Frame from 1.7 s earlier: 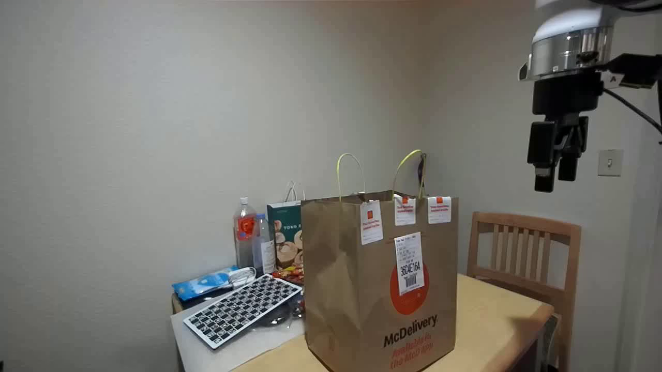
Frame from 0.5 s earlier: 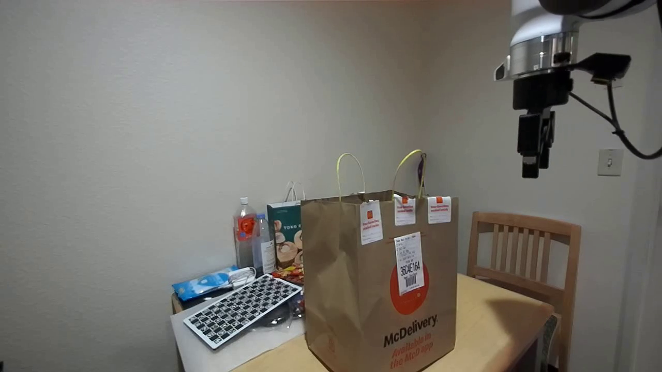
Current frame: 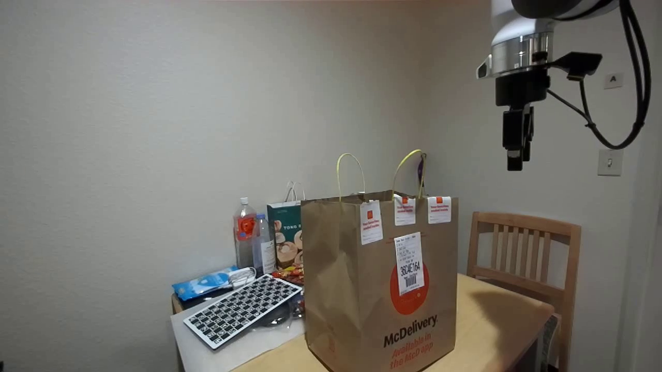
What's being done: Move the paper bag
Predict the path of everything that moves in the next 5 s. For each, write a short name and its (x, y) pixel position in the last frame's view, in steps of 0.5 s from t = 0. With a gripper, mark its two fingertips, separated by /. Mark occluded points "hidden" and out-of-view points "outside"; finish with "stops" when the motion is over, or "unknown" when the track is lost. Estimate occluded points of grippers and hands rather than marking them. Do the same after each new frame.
gripper: (524, 161)/(515, 171) (507, 159)/(483, 162) (485, 151)/(455, 154) (487, 165)/(456, 170) (485, 174)/(455, 180) (476, 184)/(446, 191) (463, 180)/(434, 185) (457, 173)/(428, 177) (444, 184)/(416, 189) (444, 203)/(420, 209) (439, 209)/(429, 211)

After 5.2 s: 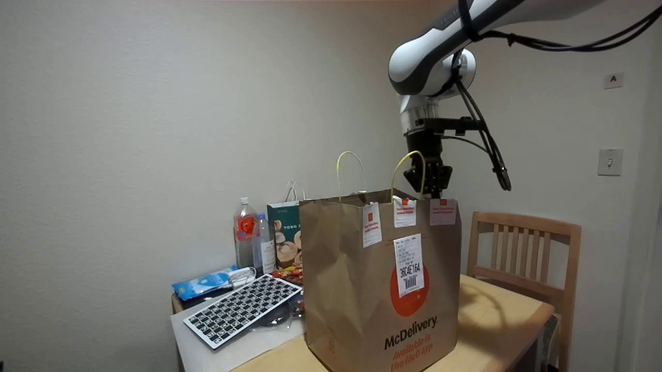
gripper: (438, 209)/(434, 210) (443, 204)/(442, 205) (417, 202)/(417, 203) (405, 185)/(405, 185) (408, 184)/(410, 187) (415, 180)/(409, 190) (418, 182)/(404, 195) (428, 196)/(404, 208) (424, 202)/(409, 210) (419, 212)/(417, 214) (417, 212)/(417, 213)

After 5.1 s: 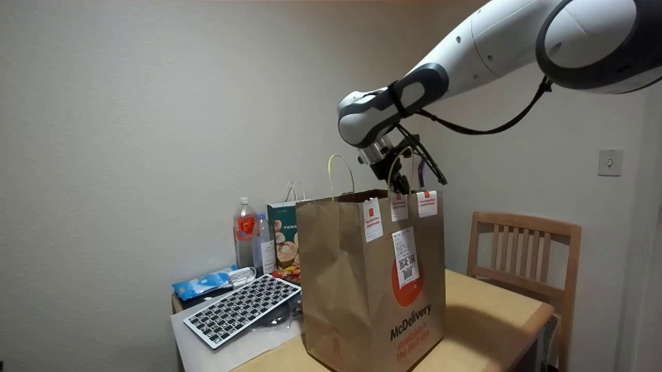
gripper: (414, 210)/(414, 211) (387, 193)/(388, 193) (367, 188)/(368, 189) (360, 187)/(361, 187) (350, 179)/(357, 185) (346, 167)/(360, 177) (344, 171)/(359, 179) (338, 155)/(355, 160) (333, 160)/(351, 164) (353, 145)/(372, 145) (359, 144)/(377, 144)

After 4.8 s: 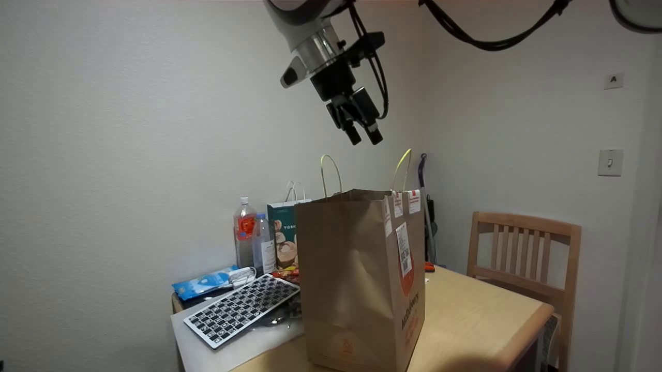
brown McDelivery paper bag: (361, 278) (361, 278) (361, 278) (361, 278) (361, 278) (363, 279) (366, 280) (366, 280) (381, 280) (401, 279) (404, 280)
gripper: (359, 142)/(378, 142) (355, 153)/(376, 149) (379, 173)/(402, 166) (382, 185)/(404, 178) (374, 197)/(400, 190) (381, 206)/(408, 196) (410, 213)/(427, 203) (411, 220)/(415, 218) (417, 213)/(417, 212) (441, 197)/(441, 197) (440, 200)/(444, 198)

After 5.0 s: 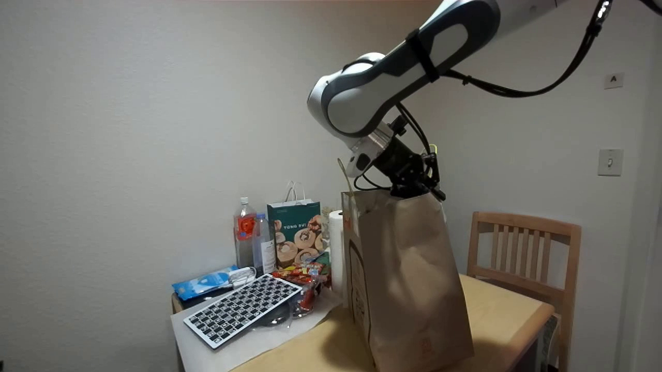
gripper: (440, 200)/(444, 198) (415, 198)/(435, 186) (386, 174)/(419, 158) (393, 154)/(424, 134) (375, 151)/(398, 133) (392, 158)/(412, 125) (394, 168)/(409, 133) (430, 126)/(442, 84) (458, 97)/(466, 48) (462, 117)/(482, 74) (470, 141)/(492, 103)

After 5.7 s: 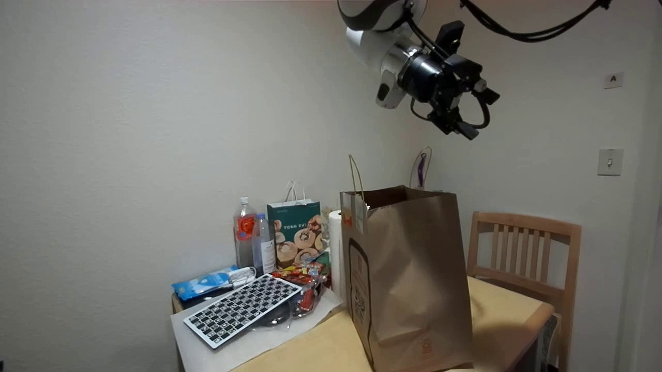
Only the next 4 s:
gripper: (477, 135)/(495, 103) (480, 134)/(489, 105) (469, 139)/(463, 123) (465, 133)/(445, 125) (465, 136)/(442, 130) (455, 149)/(430, 151) (453, 152)/(422, 156) (452, 161)/(412, 172) (450, 158)/(410, 169)

